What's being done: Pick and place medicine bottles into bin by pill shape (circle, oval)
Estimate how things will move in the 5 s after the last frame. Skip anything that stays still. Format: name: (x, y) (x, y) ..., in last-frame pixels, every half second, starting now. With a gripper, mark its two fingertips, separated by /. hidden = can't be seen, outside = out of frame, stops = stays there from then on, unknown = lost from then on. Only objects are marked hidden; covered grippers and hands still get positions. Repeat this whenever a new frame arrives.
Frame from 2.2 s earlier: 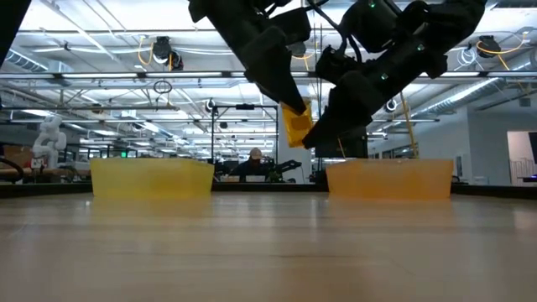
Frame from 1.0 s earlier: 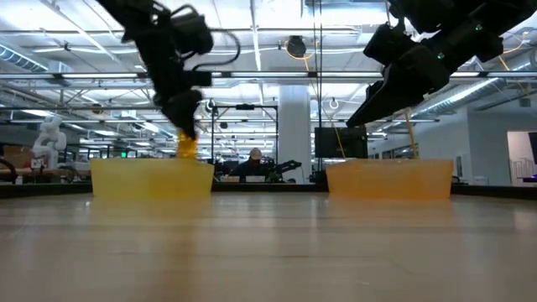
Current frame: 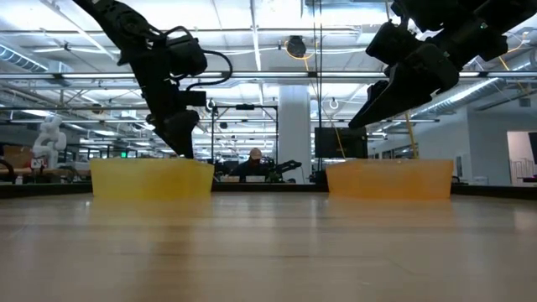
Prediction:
amber medicine bottle: hidden hidden hidden hidden hidden hidden hidden hidden hidden (463, 137) (346, 112)
robot's left gripper: (182, 155)/(192, 159) (186, 137)/(195, 141) (193, 113)/(202, 113) (215, 91)/(224, 84) (213, 74)/(224, 61) (230, 60)/(242, 39) (234, 66)/(248, 47) (235, 67)/(248, 50) (236, 66)/(248, 51) (236, 71)/(248, 59) (238, 70)/(244, 58)
robot's right gripper: (365, 115)/(355, 122) (385, 95)/(371, 108) (483, 88)/(450, 111) outside outside outside outside outside outside (470, 143)/(440, 153) (327, 129)/(324, 136)

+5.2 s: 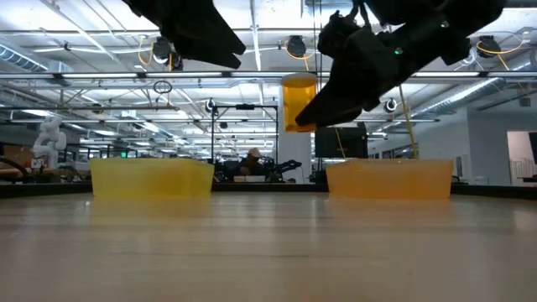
amber medicine bottle: (300, 102) (299, 108) (298, 113) (298, 110) (298, 110) (265, 93) (232, 85) (198, 113) (165, 141) (145, 158) hidden
robot's left gripper: (241, 65)/(245, 52) (275, 67)/(280, 52) (294, 95)/(301, 94) (302, 103)/(306, 103) (303, 103)/(306, 103) (292, 107)/(293, 108) (243, 69)/(241, 67) (185, 95)/(186, 97) (158, 135)/(161, 139) (149, 156)/(153, 159) (145, 163)/(150, 166)
robot's right gripper: (308, 120)/(308, 126) (305, 127)/(305, 132) (306, 130)/(306, 134) (303, 127)/(304, 131) (304, 127)/(304, 131) (310, 108)/(309, 117) (353, 107)/(347, 116) (376, 109)/(365, 122) (383, 109)/(370, 123) (382, 103)/(369, 118) (382, 104)/(370, 117)

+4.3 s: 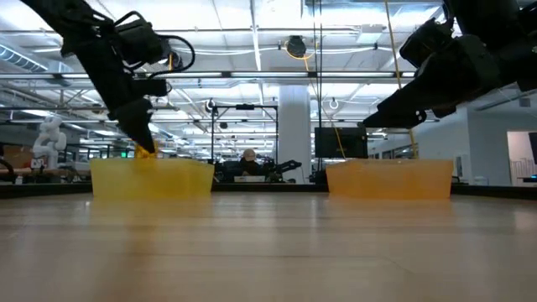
robot's left gripper: (152, 149)/(156, 152) (147, 162)/(151, 165) (144, 163)/(151, 167) (153, 126)/(159, 126) (158, 81)/(157, 75) (156, 75)/(155, 74) (137, 78)/(137, 78) (129, 57)/(129, 57) (127, 66)/(126, 66) (120, 69)/(119, 69) (117, 67)/(117, 66)
robot's right gripper: (381, 102)/(369, 118) (382, 103)/(369, 118) (382, 106)/(372, 115) (382, 104)/(381, 104) (410, 96)/(410, 96) (421, 79)/(421, 79) (426, 63)/(426, 63) (432, 57)/(432, 57) (433, 61)/(433, 61) stops

